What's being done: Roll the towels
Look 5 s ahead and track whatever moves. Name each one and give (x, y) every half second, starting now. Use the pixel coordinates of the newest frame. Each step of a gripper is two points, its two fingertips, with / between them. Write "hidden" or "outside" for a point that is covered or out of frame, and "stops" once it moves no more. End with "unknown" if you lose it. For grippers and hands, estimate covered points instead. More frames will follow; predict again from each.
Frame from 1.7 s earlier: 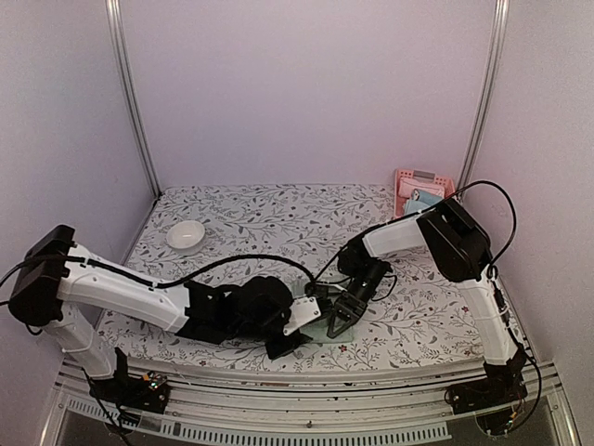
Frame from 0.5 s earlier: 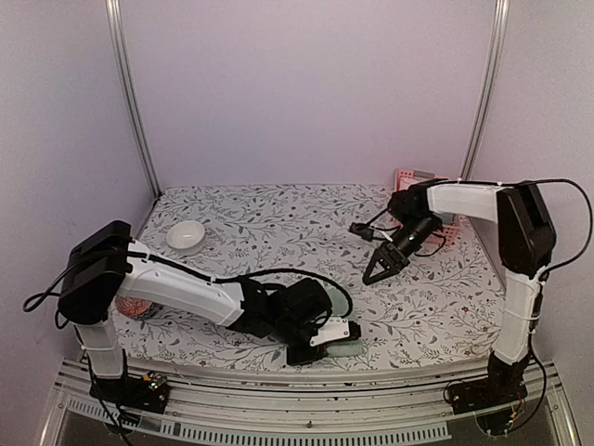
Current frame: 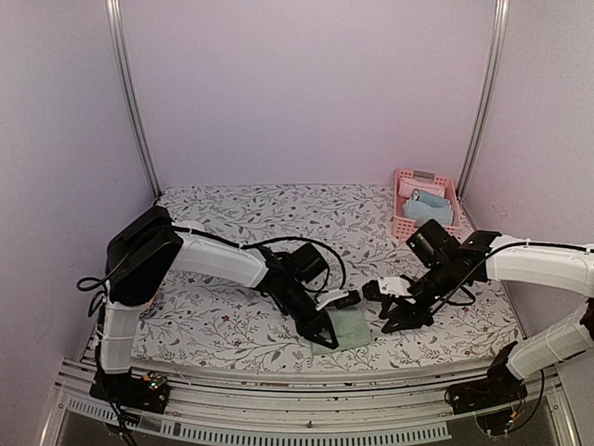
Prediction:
light green towel: (338, 330) (336, 328) (325, 325) (322, 326) (324, 326) (327, 326) (332, 329) (338, 332) (336, 328) (333, 326) (328, 326)
robot's left gripper: (334, 345)/(334, 346) (331, 344)/(332, 344) (311, 340)/(315, 345) (271, 330)/(278, 341) (310, 332)/(315, 352) (320, 346)/(320, 352) (325, 352)/(326, 356) (333, 342)/(334, 344) (331, 340)/(332, 340) (328, 338)/(330, 339) (292, 325)/(298, 332)
robot's right gripper: (383, 330)/(381, 317) (355, 349)/(352, 334) (341, 346)/(340, 343) (338, 345)/(338, 344) (340, 349)/(340, 349) (341, 349)/(342, 349) (359, 310)/(358, 305) (381, 256)/(382, 243) (359, 342)/(356, 328) (345, 339)/(343, 334) (340, 344)/(339, 341)

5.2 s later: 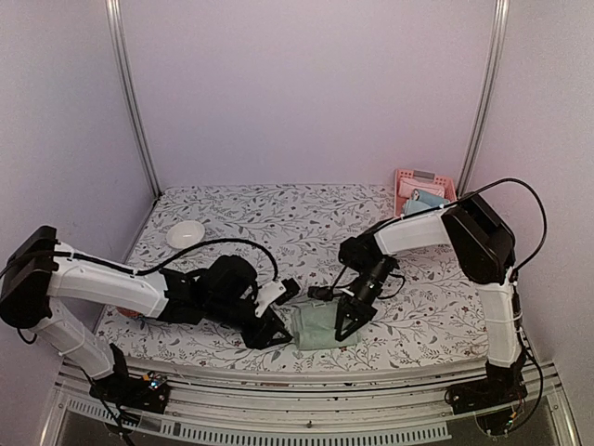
light green towel: (325, 326) (326, 327) (329, 328) (337, 328) (339, 324) (336, 326) (330, 327) (331, 324) (333, 326) (334, 328) (343, 329)
robot's left gripper: (284, 327)/(291, 340) (320, 331)/(325, 351) (321, 338)/(322, 344) (328, 334)/(329, 339) (333, 335)/(334, 336) (331, 335)/(333, 336) (297, 327)/(303, 334) (296, 330)/(302, 351) (320, 319)/(321, 342) (323, 323)/(323, 337) (329, 333)/(330, 343)
robot's right gripper: (339, 339)/(339, 337) (340, 339)/(340, 339) (344, 337)/(344, 337) (373, 280)/(372, 274) (359, 333)/(356, 319) (345, 336)/(343, 327) (337, 333)/(336, 329) (337, 327)/(336, 326) (336, 327)/(336, 327) (339, 326)/(339, 325) (377, 251)/(377, 243)

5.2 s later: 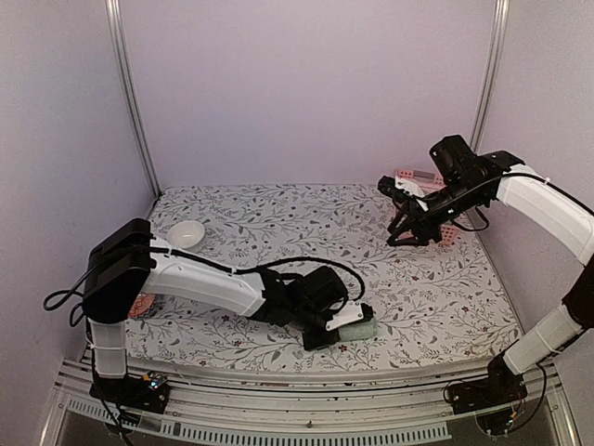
light green towel: (346, 330) (347, 326) (345, 329) (344, 330) (343, 329) (368, 305) (401, 257) (430, 211) (431, 215) (430, 219) (429, 221)
robot's left gripper: (334, 332)/(336, 342) (338, 330)/(341, 335) (336, 330)/(338, 334) (333, 328)/(335, 330) (317, 322)/(323, 326) (293, 290)/(303, 294) (290, 297)/(299, 302) (296, 302)/(305, 307) (299, 304)/(308, 309) stops
robot's right gripper: (388, 243)/(389, 232) (379, 305)/(376, 288) (361, 333)/(357, 313) (349, 336)/(344, 316) (340, 327)/(338, 319) (368, 310)/(366, 303) (404, 230)/(404, 223) (434, 203)/(435, 197) (432, 209)/(433, 204) (428, 223)/(428, 216) (432, 225)/(431, 212)

